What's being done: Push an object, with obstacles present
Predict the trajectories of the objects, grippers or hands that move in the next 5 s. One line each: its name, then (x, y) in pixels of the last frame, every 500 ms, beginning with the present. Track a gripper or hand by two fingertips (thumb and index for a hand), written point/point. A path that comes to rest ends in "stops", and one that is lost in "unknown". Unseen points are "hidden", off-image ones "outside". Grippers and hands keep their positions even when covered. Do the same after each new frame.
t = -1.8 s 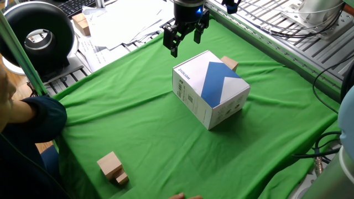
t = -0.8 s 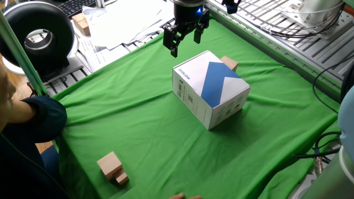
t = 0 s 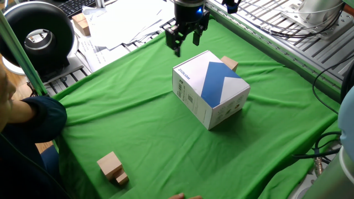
gripper: (188, 52)/(188, 51) (197, 48)/(197, 48) (205, 46)/(205, 46) (213, 47)/(213, 46) (213, 49)/(213, 48) (213, 51)/(213, 51) (219, 50)/(219, 50) (237, 50)/(237, 50) (243, 58)/(244, 55) (240, 67)/(242, 60) (235, 73)/(238, 62)

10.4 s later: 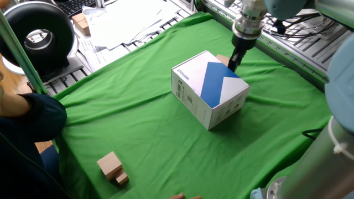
white and blue cardboard box: (210, 89) (208, 89) (207, 89) (206, 89) (204, 89) (203, 89) (201, 89) (197, 89) (194, 90) (195, 90) (200, 90)
wooden cube: (222, 65) (218, 65) (214, 64) (210, 64) (206, 63) (202, 62) (196, 61) (189, 61) (180, 61) (174, 62) (170, 63)
hand on the right: (169, 198)/(183, 195) (174, 188)/(189, 185) (180, 178)/(194, 176) (185, 167)/(200, 167) (185, 167)/(200, 167) (185, 167)/(200, 167) (185, 167)/(200, 167) (180, 163)/(194, 160) (160, 125)/(169, 117) (154, 104)/(159, 94) (161, 107)/(167, 99)
gripper: (231, 75)/(237, 65) (223, 73)/(229, 64) (220, 72)/(226, 62) (217, 70)/(223, 61) (214, 69)/(220, 60) (210, 67)/(216, 59) (205, 66)/(210, 57) (196, 64)/(202, 55) (186, 64)/(192, 55) (177, 65)/(184, 56) (173, 66)/(180, 57)

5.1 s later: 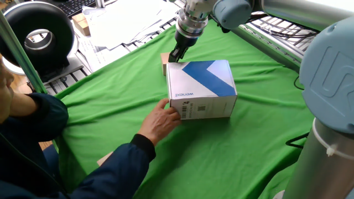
wooden cube: (169, 64) (169, 64) (169, 64) (169, 64) (169, 64) (169, 64) (169, 64) (163, 65) (153, 68) (145, 71) (139, 73)
hand on the right: (163, 108)/(168, 99) (163, 118)/(170, 109) (163, 128)/(172, 119) (166, 140)/(175, 132) (169, 148)/(179, 142) (170, 148)/(180, 140) (166, 117)/(174, 108) (167, 117)/(175, 108) (199, 95)/(218, 91) (214, 90)/(240, 89) (204, 111)/(229, 110)
gripper: (173, 66)/(180, 58) (172, 69)/(180, 61) (178, 66)/(184, 57) (188, 63)/(191, 53) (193, 63)/(194, 54) (191, 59)/(190, 49) (181, 60)/(179, 50) (171, 60)/(168, 50) (162, 63)/(158, 53) (154, 66)/(152, 56) (150, 67)/(149, 57)

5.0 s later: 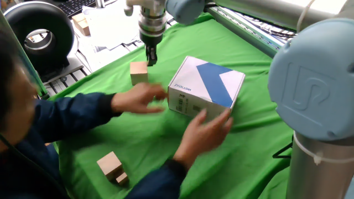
white and blue cardboard box: (206, 91) (206, 91) (203, 91) (200, 93) stops
hand on the left: (163, 109)/(166, 97) (129, 117)/(132, 113) (120, 110)/(120, 112) (119, 115)/(119, 115) (118, 124)/(117, 121) (88, 123)/(87, 125) (87, 123)/(86, 126) (86, 122)/(84, 126) stops
hand on the right: (204, 111)/(229, 110) (201, 122)/(225, 123) (207, 107)/(224, 108) (194, 141)/(203, 140) (183, 169)/(186, 167) stops
gripper: (151, 66)/(150, 56) (158, 55)/(157, 46) (153, 51)/(155, 41) (140, 48)/(148, 41) (145, 54)/(152, 48) (147, 56)/(154, 50) (144, 55)/(152, 49) (135, 56)/(144, 50) (130, 56)/(138, 50) (128, 62)/(137, 57) (128, 66)/(137, 62)

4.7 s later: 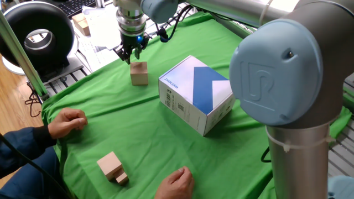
wooden cube: (139, 73) (139, 73) (139, 75) (140, 79) (140, 83) (139, 85) (139, 85) (139, 85) (140, 86) (140, 90) (141, 93)
hand on the left: (85, 121)/(83, 124) (85, 120)/(82, 124) (85, 119)/(82, 123) (85, 118)/(82, 123) (85, 118)/(83, 123) (85, 117)/(83, 121) (84, 113)/(83, 117) (91, 111)/(96, 101) (92, 109)/(99, 95) stops
gripper: (128, 62)/(137, 58) (128, 66)/(137, 63) (128, 69)/(138, 66) (128, 72)/(137, 70) (127, 75)/(137, 73) (124, 77)/(135, 76) (128, 70)/(138, 68) (132, 72)/(141, 70) (132, 77)/(141, 76) (132, 83)/(141, 81) (132, 87)/(142, 86)

